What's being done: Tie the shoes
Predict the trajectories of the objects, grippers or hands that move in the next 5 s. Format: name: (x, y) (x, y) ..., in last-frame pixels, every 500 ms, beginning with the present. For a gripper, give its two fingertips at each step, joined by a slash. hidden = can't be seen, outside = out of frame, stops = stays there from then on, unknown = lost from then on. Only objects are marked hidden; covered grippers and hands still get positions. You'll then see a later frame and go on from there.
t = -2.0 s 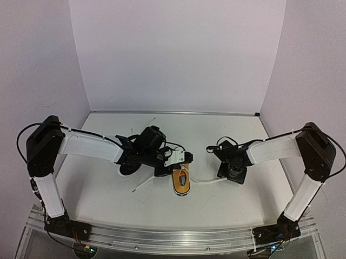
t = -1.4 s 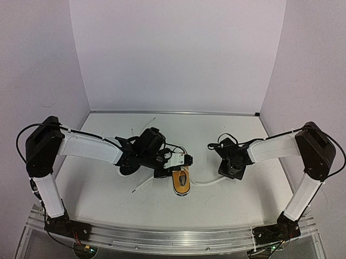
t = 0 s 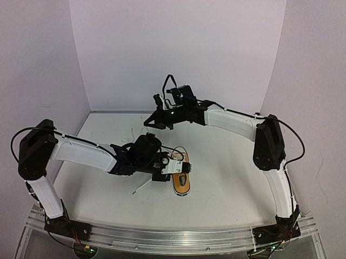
white shoelace of the orange sneaker: (164, 159) (164, 162) (165, 164) (166, 165) (167, 167) stops
left gripper: (178, 172)/(178, 170) (177, 174)/(177, 172) (178, 173)/(178, 171) (178, 170)/(178, 168) (177, 166)/(177, 165) (176, 164)/(176, 163) (171, 162)/(170, 159) (161, 155)/(158, 152) (158, 160)/(155, 156) (155, 165)/(154, 160) (150, 165)/(150, 164)
right gripper: (144, 125)/(144, 123) (134, 133)/(134, 131) (169, 126)/(169, 123) (181, 137)/(181, 134) (183, 160)/(182, 157) (181, 163)/(181, 160) stops

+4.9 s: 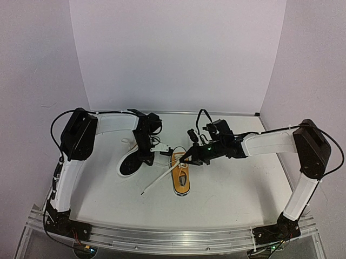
white shoelace of the orange sneaker: (168, 168) (168, 168) (169, 165) (171, 169) (172, 174) (177, 173) (180, 173) (184, 173) stops
left gripper: (151, 166)/(150, 164) (148, 165)/(147, 163) (154, 158)/(153, 157) (159, 184)/(159, 182) (155, 201)/(156, 199) (190, 199)/(190, 197) (199, 190)/(199, 188) (202, 186)/(205, 181) (191, 163)/(188, 158) (174, 159)/(170, 152) (163, 151)/(163, 149)
right gripper: (180, 161)/(180, 160) (180, 161)/(180, 160) (180, 160)/(180, 158) (180, 153)/(180, 152) (180, 154)/(180, 152) (180, 155)/(180, 153) (181, 155)/(181, 153) (182, 154)/(182, 153) (181, 155)/(181, 153) (176, 157)/(176, 155) (167, 165)/(167, 163)

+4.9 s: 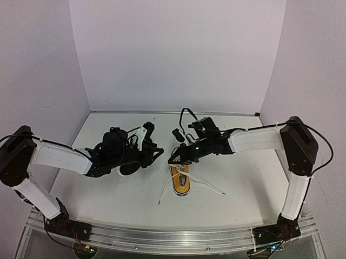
left gripper: (164, 152)/(163, 149) (162, 148)/(161, 146) (166, 148)/(165, 145) (175, 151)/(173, 148) (176, 161)/(175, 158) (173, 167)/(172, 164) (172, 169)/(171, 166) (172, 170)/(171, 167) (171, 172)/(171, 169) (169, 168)/(169, 165) (169, 162)/(168, 159)
right gripper: (168, 163)/(168, 161) (165, 168)/(165, 166) (171, 159)/(171, 156) (184, 156)/(183, 153) (182, 162)/(182, 159) (181, 162)/(181, 160) (181, 164)/(181, 161) (181, 166)/(180, 163) (181, 167)/(180, 164) (182, 167)/(181, 164) (183, 166)/(183, 164)

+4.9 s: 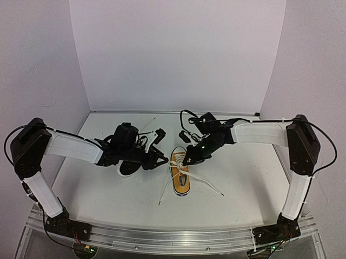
left gripper: (169, 161)/(168, 159) (171, 164)/(171, 161) (172, 166)/(171, 164) (168, 169)/(168, 167) (175, 172)/(175, 170) (180, 175)/(180, 173) (181, 175)/(181, 173) (180, 173)/(180, 171) (179, 170)/(179, 168) (181, 171)/(181, 169) (182, 171)/(182, 169)

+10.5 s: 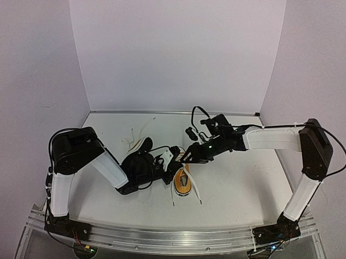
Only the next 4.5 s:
left gripper: (183, 165)/(183, 163) (184, 165)/(183, 163) (184, 165)/(183, 163) (184, 165)/(183, 163) (183, 165)/(183, 163) (183, 166)/(182, 163) (183, 166)/(182, 164) (183, 166)/(180, 162) (181, 165)/(177, 159) (176, 161)/(175, 158)
right gripper: (181, 163)/(181, 160) (189, 165)/(188, 162) (189, 164)/(189, 161) (187, 164)/(186, 160) (185, 163)/(184, 161) (186, 165)/(184, 162) (187, 167)/(184, 163) (187, 166)/(185, 162) stops

